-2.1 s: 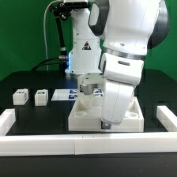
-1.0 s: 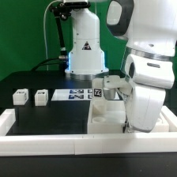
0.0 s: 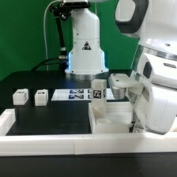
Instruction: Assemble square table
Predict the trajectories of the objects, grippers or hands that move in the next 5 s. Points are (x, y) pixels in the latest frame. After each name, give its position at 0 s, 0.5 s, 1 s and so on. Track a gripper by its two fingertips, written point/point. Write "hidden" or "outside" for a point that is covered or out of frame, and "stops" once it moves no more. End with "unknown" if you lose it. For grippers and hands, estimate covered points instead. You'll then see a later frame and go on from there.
gripper: (135, 133)/(134, 132) (134, 135)/(133, 131) (133, 136)/(128, 119) (133, 134)/(127, 117) (131, 100)/(129, 88) (125, 97)/(125, 87) (82, 96)/(94, 87) (54, 95)/(74, 88) (35, 95)/(57, 87) (5, 89)/(35, 86) outside/(28, 87)

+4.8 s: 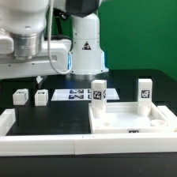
gripper: (3, 90)/(32, 87) (3, 91)/(32, 90) (21, 89)/(49, 89) (21, 89)/(48, 89) (27, 90)/(52, 89) (28, 92)/(53, 91) (31, 95)/(54, 93) (32, 95)/(54, 93) (31, 95)/(53, 94) (31, 97)/(53, 96) (37, 97)/(48, 97)

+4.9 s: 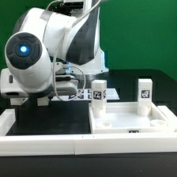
white table leg: (43, 98) (45, 94) (47, 80) (47, 73) (49, 68) (50, 65) (57, 66) (63, 68) (73, 70) (90, 72) (100, 76)
gripper: (35, 97)/(50, 97) (38, 97)/(47, 97) (43, 82)/(53, 81) (41, 74)/(52, 73) (46, 69)/(57, 68) (43, 66)/(55, 65) (55, 67)/(67, 66) (55, 67)/(68, 67) (70, 72)/(83, 71) (79, 72)/(93, 70) (88, 77)/(103, 75)

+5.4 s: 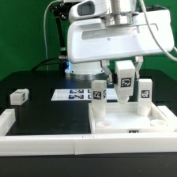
white table leg: (125, 82) (112, 84) (145, 87) (148, 89) (153, 95) (158, 100) (160, 102) (161, 102) (161, 103) (160, 104) (159, 105)
gripper: (115, 83)/(130, 81) (103, 83)/(117, 83) (134, 88)/(149, 87) (141, 90)/(156, 89) (145, 97)/(159, 96) (152, 100)/(166, 99) (151, 103)/(165, 102) (149, 106)/(163, 106) (151, 103)/(165, 102) (152, 107)/(166, 106) (151, 107)/(165, 106)

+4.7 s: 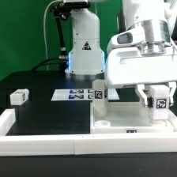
gripper: (151, 107)/(165, 106) (147, 107)/(169, 105) (141, 103)/(173, 101) (141, 86)/(174, 83) (143, 94)/(174, 89) (142, 98)/(173, 93) (151, 98)/(165, 95) (151, 97)/(166, 96) (151, 97)/(165, 97) (151, 97)/(163, 99) (152, 97)/(163, 99)

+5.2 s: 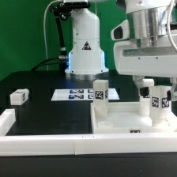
gripper: (147, 96)/(170, 99) (147, 97)/outside (152, 97)/outside (148, 99)/outside (150, 100)/(172, 96) (155, 99)/(167, 97) (154, 98)/(168, 97) (153, 98)/(168, 99) (153, 98)/(166, 100) (148, 98)/(173, 101) (147, 99)/outside

